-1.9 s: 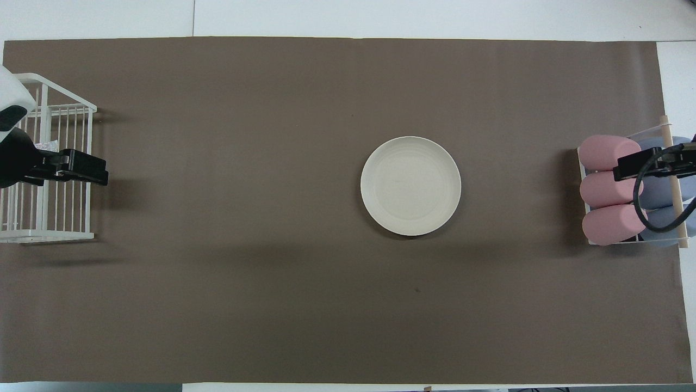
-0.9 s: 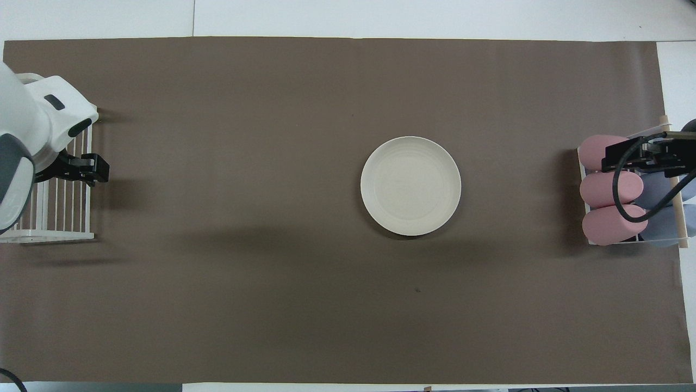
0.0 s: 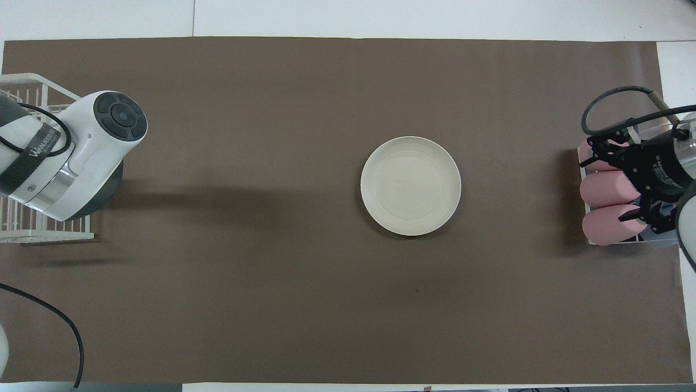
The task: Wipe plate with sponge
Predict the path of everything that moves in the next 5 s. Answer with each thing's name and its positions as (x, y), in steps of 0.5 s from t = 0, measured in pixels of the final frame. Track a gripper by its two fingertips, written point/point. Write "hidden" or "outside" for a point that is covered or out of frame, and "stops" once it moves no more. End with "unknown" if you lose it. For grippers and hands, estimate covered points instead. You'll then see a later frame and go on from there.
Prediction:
silver mesh sponge: hidden hidden hidden hidden (134, 167) (206, 182) (252, 207) (288, 233) stops
robot's left gripper: (59, 170)/(2, 154) (48, 167)/(19, 160) (34, 157)/(31, 156) (68, 155)/(64, 155) (124, 157)/(121, 158) (194, 174)/(193, 176) (238, 201)/(237, 202) (276, 229)/(275, 230) stops
robot's right gripper: (625, 212)/(587, 163) (594, 226)/(567, 172) (578, 233)/(553, 179) (553, 237)/(534, 182) (512, 233)/(499, 176) (445, 240)/(447, 181) (414, 253)/(418, 194) (357, 262)/(365, 203) (320, 265)/(330, 208) (307, 265)/(315, 212) (307, 246)/(309, 231)

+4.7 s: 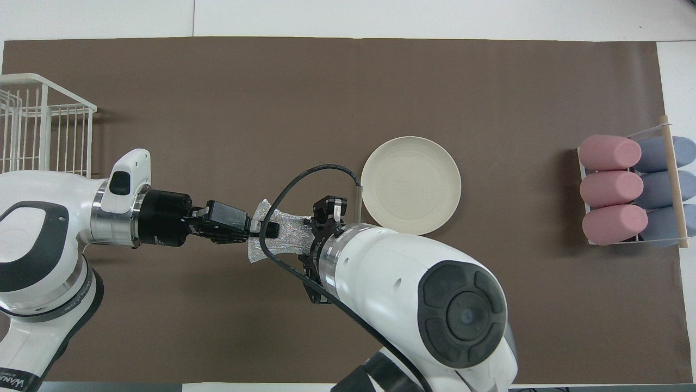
silver mesh sponge: (287, 233) (284, 234) (304, 225) (345, 204) (378, 197) (387, 211) (423, 201) (412, 203) (390, 206) (420, 191) (397, 201)
robot's left gripper: (275, 230)/(275, 231) (275, 232)/(275, 233) (272, 232)/(270, 241) (256, 236)/(244, 249) (237, 238)/(213, 248) (196, 233)/(164, 239) (179, 234)/(142, 236) (171, 232)/(132, 232) (172, 228)/(132, 229) (168, 227)/(126, 229) (161, 225)/(118, 226)
robot's right gripper: (306, 256)/(311, 221) (308, 242)/(309, 235) (314, 238)/(314, 232) (376, 198)/(376, 192) (392, 190)/(391, 185) (406, 206)/(405, 203) (437, 192)/(435, 189) (429, 193)/(427, 189) (403, 195)/(402, 192) (437, 181)/(435, 177) (404, 195)/(402, 191)

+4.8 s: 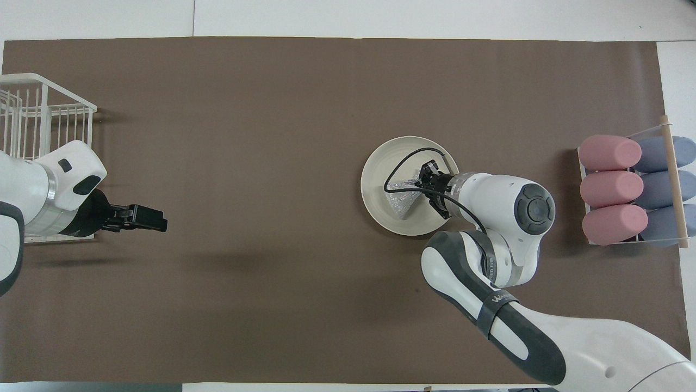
silver mesh sponge: (406, 197) (383, 208) (378, 220) (363, 232) (318, 242) (305, 240) (307, 238) (308, 238) (313, 238) (297, 236) (270, 232)
robot's left gripper: (161, 225)/(118, 226) (161, 225)/(118, 226) (162, 225)/(118, 226) (182, 221)/(140, 228) (221, 199)/(196, 223) (252, 185)/(239, 219) (288, 192)/(274, 223) (296, 217)/(291, 225) (296, 222)/(295, 223) (290, 218)/(289, 220) (251, 213)/(250, 215)
robot's right gripper: (419, 188)/(417, 184) (399, 199)/(397, 195) (397, 209)/(396, 204) (403, 223)/(402, 217) (338, 243)/(338, 237) (337, 239)/(337, 233) (337, 238)/(337, 233) (338, 238)/(338, 232) (342, 244)/(341, 230) (377, 256)/(360, 203) (446, 218)/(406, 179)

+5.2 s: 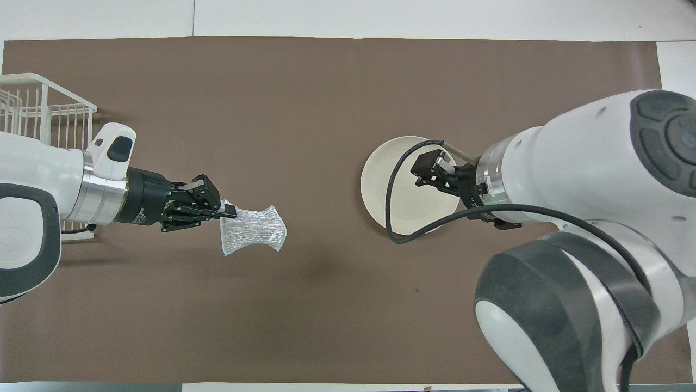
silver mesh sponge: (253, 229) (169, 212) (76, 189) hidden hidden hidden hidden hidden hidden hidden hidden
robot's left gripper: (230, 211)/(229, 212) (155, 194)/(153, 194) (65, 168)/(62, 169) outside (1, 135)/outside (24, 149)/(21, 149) (33, 146)/(26, 146) (57, 145)/(8, 144) (73, 136)/(14, 141) (98, 125)/(42, 143) (113, 131)/(60, 151)
robot's right gripper: (469, 210)/(422, 181) (497, 192)/(443, 183) (555, 179)/(500, 183) (603, 175)/(548, 181) (626, 166)/(572, 176) (645, 170)/(590, 173) (650, 172)/(595, 171) (663, 174)/(606, 174) stops

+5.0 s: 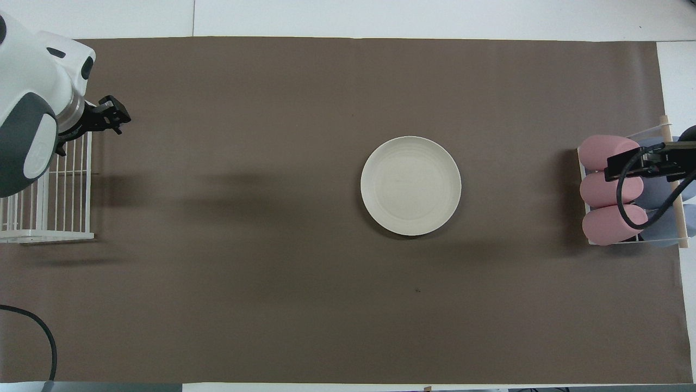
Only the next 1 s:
robot's left gripper: (113, 130)/(60, 150) (117, 160)/(60, 177) (106, 195)/(44, 196)

